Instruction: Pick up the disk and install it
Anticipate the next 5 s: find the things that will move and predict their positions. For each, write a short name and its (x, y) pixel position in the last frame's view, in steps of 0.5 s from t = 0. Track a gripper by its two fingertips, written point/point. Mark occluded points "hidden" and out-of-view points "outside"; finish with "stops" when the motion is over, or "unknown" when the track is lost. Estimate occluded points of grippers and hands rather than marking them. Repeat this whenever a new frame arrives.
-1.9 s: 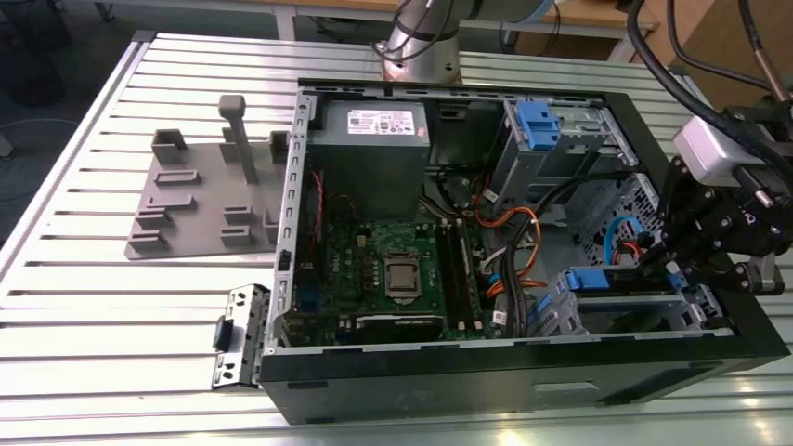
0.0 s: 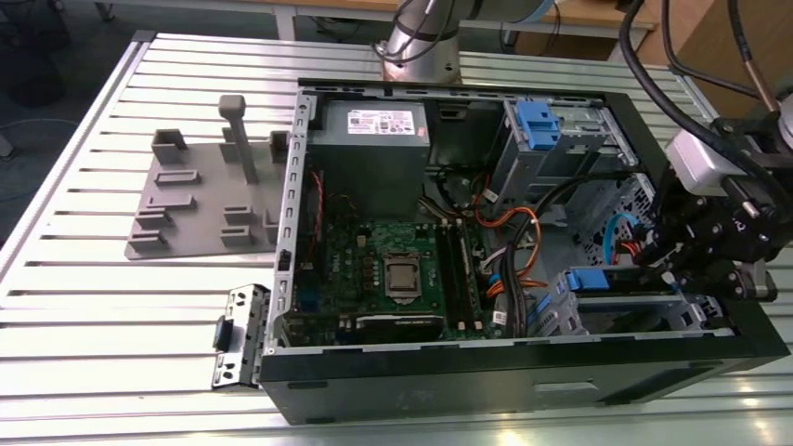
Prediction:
gripper: (645, 265)/(650, 277) (648, 259)/(656, 278) (657, 254)/(665, 273) (662, 251)/(669, 268) (667, 255)/(667, 255) (671, 250)/(671, 250) (671, 250)/(671, 250) (671, 250)/(671, 250) (670, 247)/(673, 254) (666, 238)/(677, 262) (667, 234)/(681, 264)

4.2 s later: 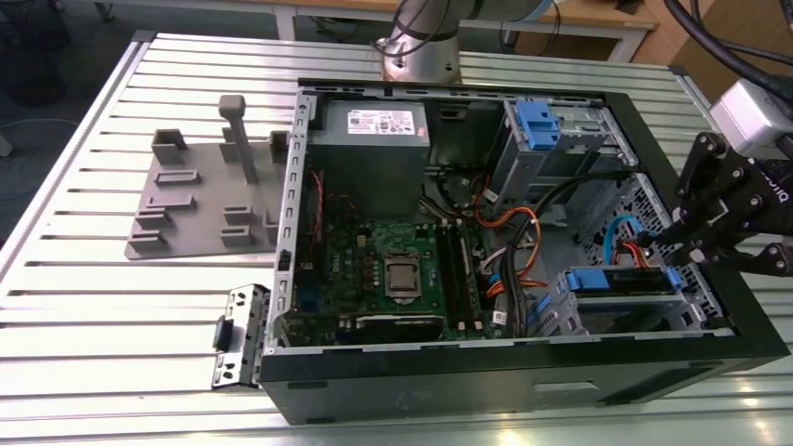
gripper: (668, 244)/(674, 257) (665, 235)/(679, 265) (669, 232)/(683, 262) (664, 230)/(677, 260) (661, 226)/(674, 256) (658, 226)/(671, 256) (651, 227)/(665, 257) (642, 230)/(655, 260) (640, 232)/(652, 262) (640, 233)/(652, 263) (643, 243)/(648, 254)

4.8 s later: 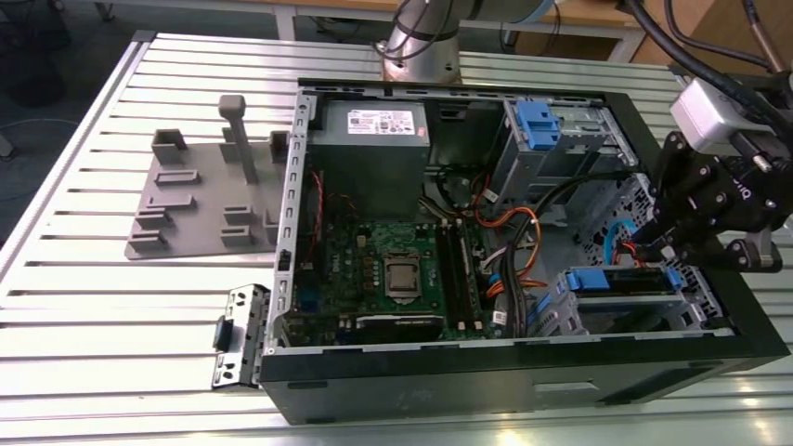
gripper: (642, 240)/(649, 257) (645, 246)/(647, 252) (645, 247)/(648, 253) (643, 253)/(645, 258) (641, 260)/(643, 266) (639, 261)/(642, 267) (638, 262)/(640, 268) stops

